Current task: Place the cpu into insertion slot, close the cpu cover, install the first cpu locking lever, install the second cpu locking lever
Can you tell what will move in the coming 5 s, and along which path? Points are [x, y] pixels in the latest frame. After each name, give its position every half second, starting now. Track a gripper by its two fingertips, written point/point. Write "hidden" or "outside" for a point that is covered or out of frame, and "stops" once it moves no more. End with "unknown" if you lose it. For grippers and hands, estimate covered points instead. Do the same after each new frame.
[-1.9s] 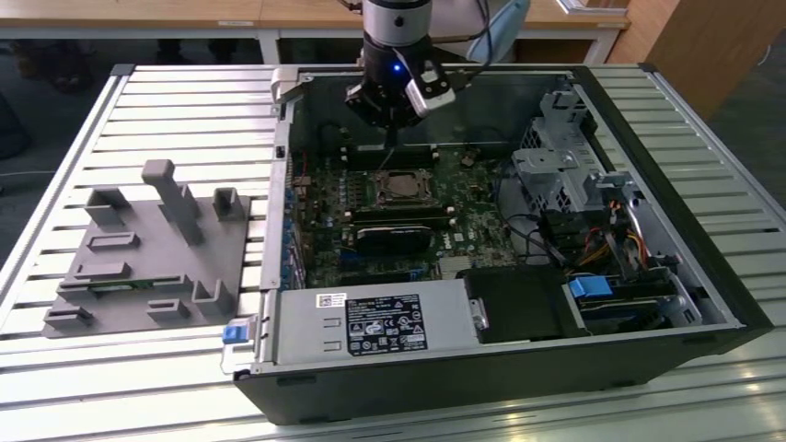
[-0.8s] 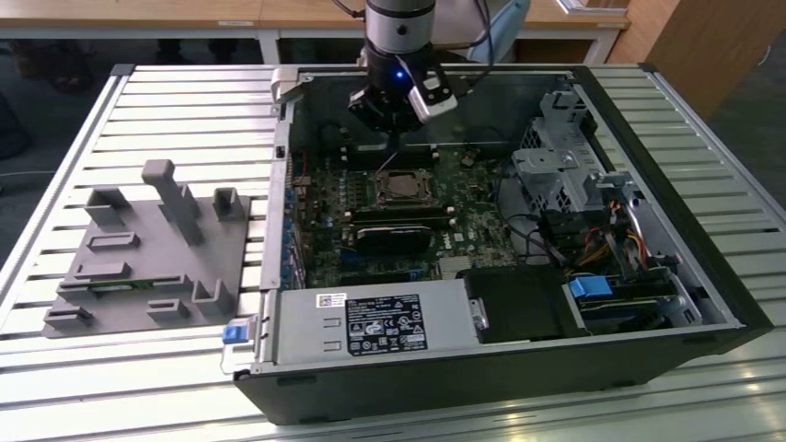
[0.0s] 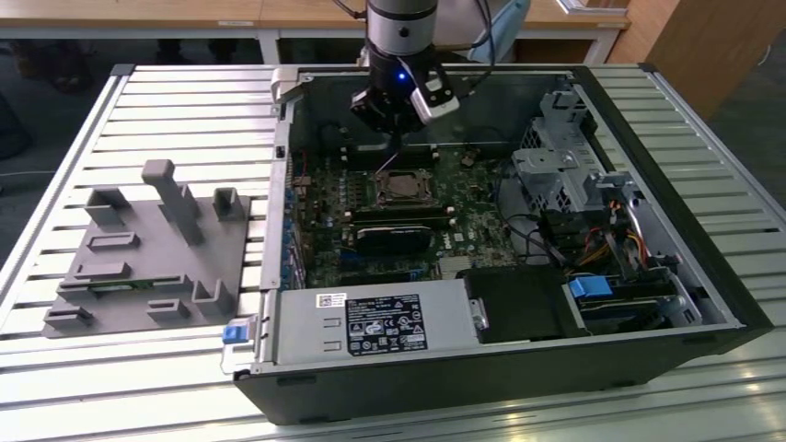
gripper: [397, 156]/[396, 156] [398, 157]/[398, 157] [400, 159]/[399, 159] [403, 160]/[403, 160] [406, 160]/[405, 160] [407, 162]/[407, 162] [409, 164]/[408, 164] [409, 165]/[409, 165] stops

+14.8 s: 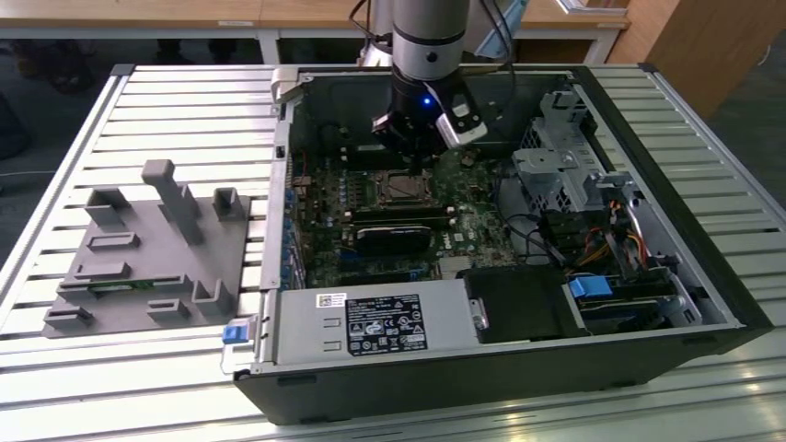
gripper: [416, 180]/[416, 180] [416, 182]/[416, 182] [417, 185]/[416, 185] [418, 189]/[417, 189] [418, 193]/[418, 193] [420, 198]/[419, 198] [417, 199]/[417, 199] [412, 201]/[411, 201] [405, 201]/[404, 201] [402, 203]/[401, 203] [394, 204]/[393, 204]

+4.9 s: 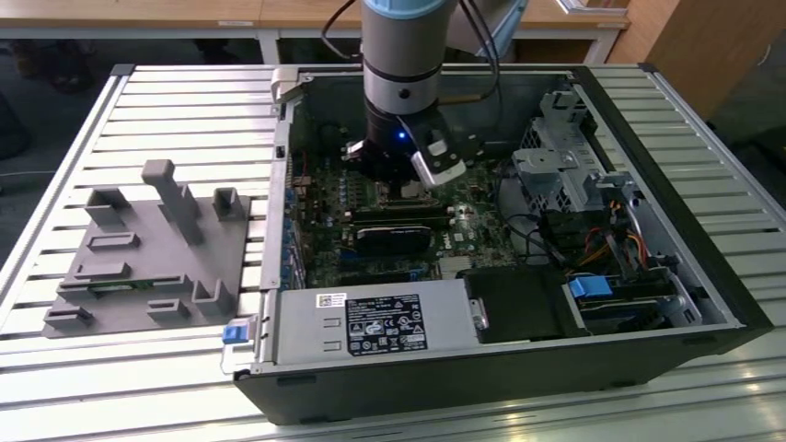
gripper: [396, 203]/[395, 203] [391, 205]/[391, 205] [390, 209]/[389, 209] [388, 209]/[388, 209] [386, 211]/[385, 211] stops

